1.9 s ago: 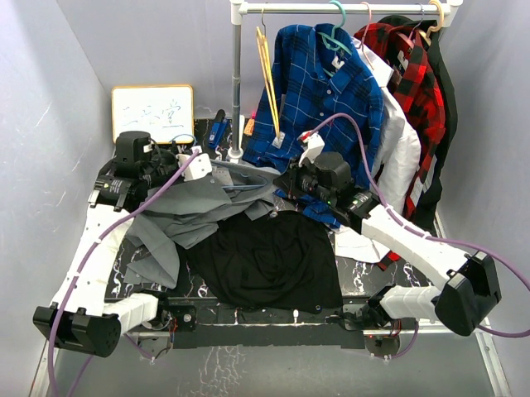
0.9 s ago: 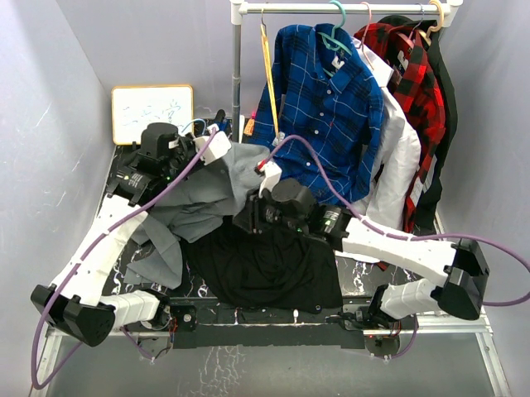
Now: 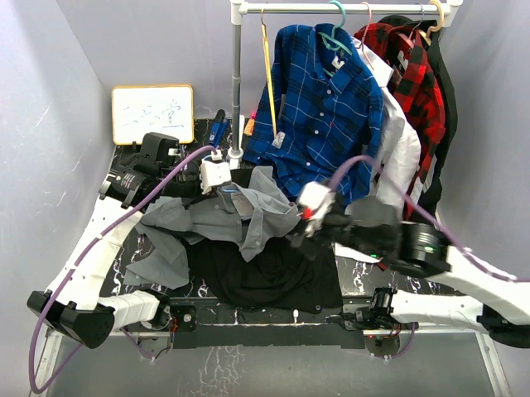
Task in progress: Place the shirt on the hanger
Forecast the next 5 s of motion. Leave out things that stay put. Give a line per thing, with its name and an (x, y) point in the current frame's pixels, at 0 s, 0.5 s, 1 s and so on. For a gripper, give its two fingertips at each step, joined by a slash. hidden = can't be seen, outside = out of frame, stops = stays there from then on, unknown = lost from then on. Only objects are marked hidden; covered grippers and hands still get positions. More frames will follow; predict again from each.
grey button-up shirt: (207, 222) (207, 228) (209, 231) (215, 232) (217, 234) (217, 235) (217, 236) (221, 235) (239, 233) (250, 232) (252, 228)
light blue hanger: (232, 195) (232, 208) (232, 212) (235, 218) (236, 219) (237, 215) (236, 214) (243, 212) (275, 211) (294, 210) (296, 207)
robot's left gripper: (218, 195)/(218, 195) (219, 209)/(219, 209) (220, 214)/(220, 215) (220, 221)/(220, 222) (224, 221)/(224, 221) (227, 218)/(226, 219) (228, 219)/(227, 219) (230, 216)/(230, 217) (227, 194)/(221, 229) (205, 178)/(214, 208) (203, 179)/(203, 179)
robot's right gripper: (285, 235)/(302, 201) (275, 242)/(284, 208) (258, 245)/(264, 217) (265, 235)/(267, 226) (258, 242)/(259, 234) (257, 223)/(258, 219) (246, 230)/(246, 226) (243, 225)/(243, 225) (281, 224)/(281, 224) (301, 228)/(301, 228) (306, 228)/(306, 228)

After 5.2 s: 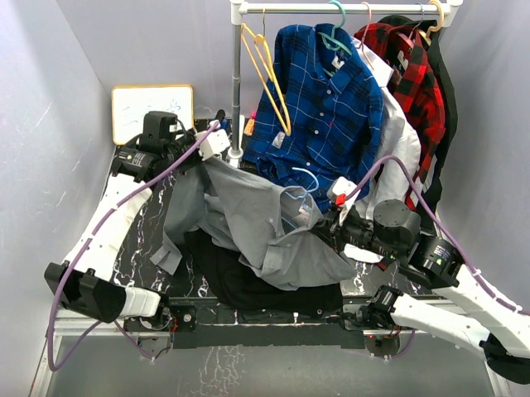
grey button-up shirt: (252, 226) (259, 215) (270, 215) (285, 219) (294, 196) (290, 177) (293, 155) (293, 154) (295, 159) (291, 143) (286, 136)
light blue hanger: (296, 204) (297, 189) (310, 184) (332, 174) (347, 135) (332, 106) (330, 66) (321, 65) (321, 78) (313, 55) (309, 41)
yellow hanger: (267, 72) (271, 73) (269, 72) (272, 73) (271, 72) (269, 72) (270, 70) (253, 67) (254, 69) (249, 68) (252, 72)
robot's left gripper: (198, 153)/(198, 153) (201, 115)/(201, 115) (156, 78)/(179, 104) (150, 93)/(182, 108) (150, 109)/(182, 120) (151, 116)/(183, 127) (152, 117)/(184, 127) (154, 120)/(186, 130) (159, 123)/(189, 134) (162, 126)/(192, 137) (163, 129)/(193, 140)
robot's right gripper: (306, 227)/(306, 227) (301, 206)/(301, 206) (321, 220)/(321, 220) (335, 213)/(335, 213) (349, 162)/(349, 162) (335, 139)/(335, 139) (335, 95)/(335, 95) (326, 91)/(326, 91) (335, 107)/(335, 107) (324, 80)/(324, 80) (322, 65)/(322, 65)

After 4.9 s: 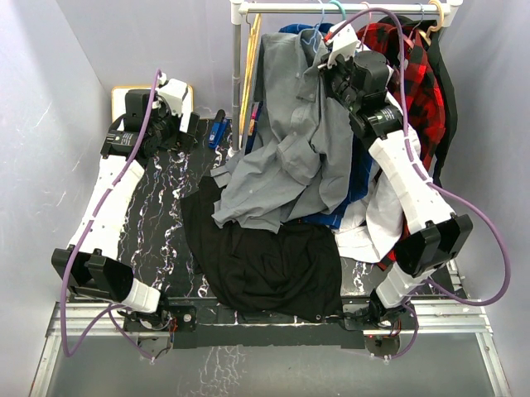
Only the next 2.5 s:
light blue hanger: (310, 42) (306, 35) (293, 42) stops
yellow hanger: (249, 70) (262, 77) (252, 62) (255, 72) (250, 71) (263, 75)
robot's left gripper: (163, 128)/(192, 139) (164, 132)/(193, 142) (166, 136)/(194, 146) (160, 144)/(189, 156) (137, 172)/(169, 182) (124, 209)/(155, 205)
robot's right gripper: (321, 69)/(321, 69) (315, 61)/(315, 61) (298, 75)/(326, 64) (297, 120)/(331, 108) (273, 239)/(302, 233) (282, 243)/(310, 239)

